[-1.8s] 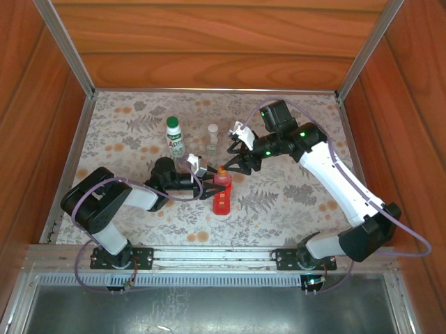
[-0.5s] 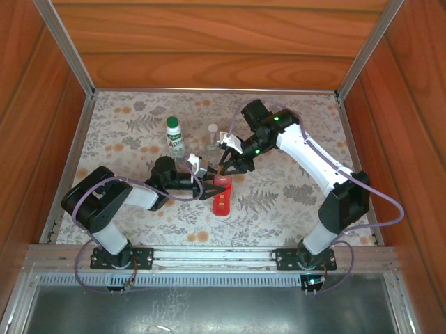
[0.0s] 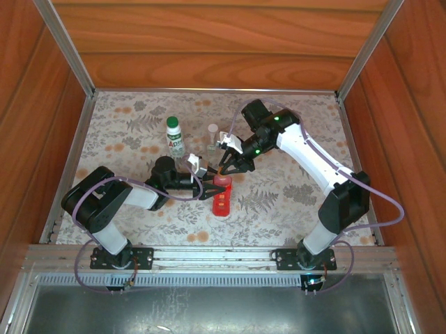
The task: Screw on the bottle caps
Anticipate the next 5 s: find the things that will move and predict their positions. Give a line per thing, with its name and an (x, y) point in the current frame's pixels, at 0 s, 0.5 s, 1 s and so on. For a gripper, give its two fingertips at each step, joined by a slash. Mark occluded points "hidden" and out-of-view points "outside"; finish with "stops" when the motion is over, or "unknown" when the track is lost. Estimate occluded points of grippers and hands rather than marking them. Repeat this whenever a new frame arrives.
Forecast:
red-labelled plastic bottle: (222, 194) (222, 189) (224, 186) (226, 182) (227, 179) (226, 182) (225, 186) (223, 189) (222, 191) stops
orange bottle cap: (222, 171) (223, 165) (224, 162) (226, 159) (227, 156) (227, 160) (226, 164) (225, 167) (225, 169) stops
robot's left gripper: (224, 177)/(225, 189) (223, 170)/(226, 182) (227, 162)/(232, 173) (230, 160)/(234, 172) (229, 160)/(234, 172) (228, 159)/(234, 171) (226, 162)/(230, 174) (226, 174)/(227, 187) stops
robot's right gripper: (221, 174)/(221, 168) (221, 168)/(222, 163) (225, 159)/(230, 155) (228, 156)/(235, 153) (227, 156)/(233, 154) (227, 161)/(235, 157) (228, 166)/(241, 156) (225, 166)/(228, 153) (222, 170)/(222, 161) (223, 173)/(222, 167) (222, 173)/(222, 168)

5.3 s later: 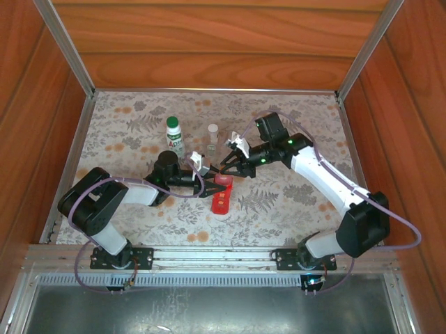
red-labelled plastic bottle: (222, 193) (222, 190) (223, 188) (223, 185) (222, 181) (221, 178) (221, 178) (221, 181) (221, 184) (220, 179) (220, 175)
orange bottle cap: (224, 171) (224, 167) (223, 163) (223, 160) (222, 157) (221, 154) (221, 155) (222, 159) (223, 162) (222, 158) (221, 154)
robot's left gripper: (225, 175)/(225, 187) (224, 171)/(226, 182) (224, 167)/(227, 178) (223, 164)/(227, 175) (221, 161)/(226, 172) (220, 160)/(225, 171) (220, 160)/(225, 171) (221, 161)/(225, 172) (223, 167)/(226, 180) (219, 160)/(224, 172) (219, 158)/(225, 170)
robot's right gripper: (221, 173)/(222, 167) (219, 166)/(223, 162) (220, 162)/(226, 158) (219, 158)/(226, 156) (217, 167)/(230, 160) (222, 148)/(236, 143) (216, 156)/(226, 152) (217, 158)/(224, 155) (221, 167)/(224, 162) (219, 151)/(234, 142) (218, 151)/(230, 149)

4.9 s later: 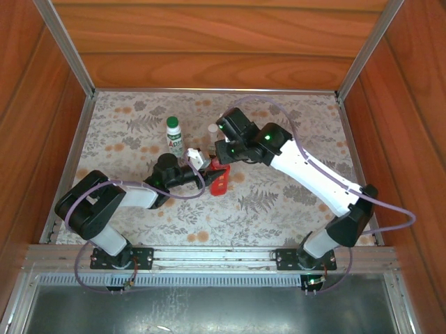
red-labelled plastic bottle: (220, 175) (220, 175) (220, 176) (220, 180) (222, 186) (222, 185) (222, 184) (222, 185) stops
orange bottle cap: (221, 154) (222, 155) (222, 156) (222, 161) stops
robot's left gripper: (219, 158)/(224, 170) (219, 158)/(225, 170) (219, 158)/(225, 170) (222, 163)/(226, 176) (224, 168)/(226, 181) stops
robot's right gripper: (218, 152)/(232, 149) (216, 152)/(227, 150) (216, 155)/(224, 153) (218, 161)/(224, 157) (219, 170)/(224, 162) (217, 156)/(233, 150) (219, 162)/(229, 160) (218, 162)/(230, 159) (220, 160)/(233, 157) (218, 162)/(229, 159) (218, 162)/(226, 159)

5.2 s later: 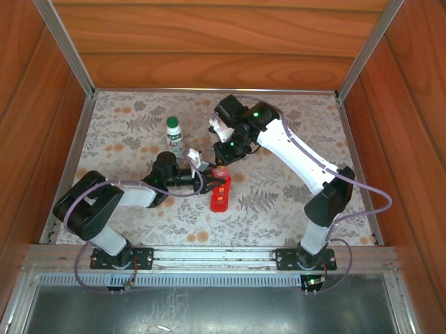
red-labelled plastic bottle: (220, 189) (220, 193) (219, 194) (218, 191) (217, 184) (217, 180) (217, 180) (218, 182) (220, 186) stops
robot's left gripper: (223, 170)/(225, 181) (223, 176)/(224, 188) (222, 177)/(222, 189) (221, 177)/(222, 188) (217, 163)/(221, 175) (217, 162)/(223, 174) (217, 162)/(223, 174) (219, 164)/(223, 176) (222, 170)/(225, 183) stops
robot's right gripper: (218, 163)/(225, 160) (219, 174)/(221, 168) (220, 175)/(220, 169) (216, 175)/(217, 160) (220, 155)/(235, 152) (215, 158)/(226, 158) (215, 159)/(222, 158) (215, 163)/(221, 160) (218, 172)/(220, 166) (218, 173)/(219, 167) (213, 166)/(219, 153)

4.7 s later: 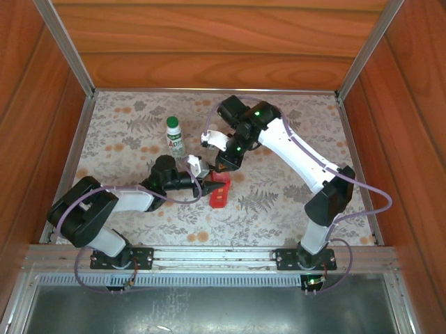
orange bottle cap: (222, 168) (221, 165) (221, 165) (222, 166) (222, 169) (222, 173) (220, 179) (220, 179) (221, 179) (220, 178) (223, 172)
robot's left gripper: (221, 171)/(224, 183) (221, 169)/(224, 181) (221, 169)/(224, 181) (221, 169)/(224, 182) (222, 170)/(224, 182) (222, 175)/(223, 189) (222, 180)/(222, 194) (223, 180)/(222, 194) (223, 180)/(222, 194) (223, 180)/(222, 194) (222, 173)/(224, 186)
robot's right gripper: (217, 172)/(219, 165) (215, 163)/(222, 151) (217, 160)/(225, 152) (217, 161)/(220, 160) (222, 161)/(223, 160) (230, 179)/(237, 167) (224, 182)/(222, 169) (223, 185)/(220, 174) (221, 184)/(219, 175) (220, 183)/(218, 175) (220, 176)/(220, 168)

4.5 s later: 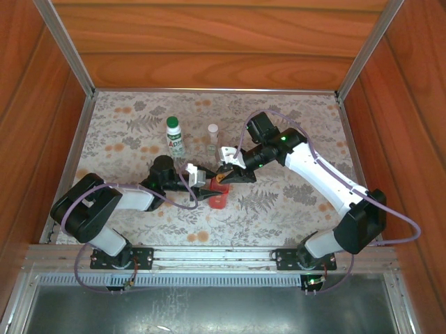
red-labelled plastic bottle: (219, 192) (220, 188) (222, 183) (222, 181) (220, 188) (220, 188) (220, 188) (217, 188) (213, 189) stops
orange bottle cap: (220, 178) (223, 172) (225, 166) (227, 164) (224, 179) (224, 179) stops
robot's left gripper: (223, 180)/(222, 194) (222, 172)/(224, 185) (226, 159)/(231, 170) (224, 167)/(228, 179) (224, 177)/(226, 191) (223, 177)/(225, 191) (224, 176)/(226, 190) (221, 175)/(223, 196) (218, 180)/(221, 198) stops
robot's right gripper: (220, 183)/(218, 175) (220, 175)/(220, 168) (223, 156)/(229, 152) (221, 175)/(231, 157) (224, 184)/(222, 168) (225, 186)/(223, 177) (224, 188)/(222, 177) (223, 187)/(221, 179) (221, 188)/(219, 179) stops

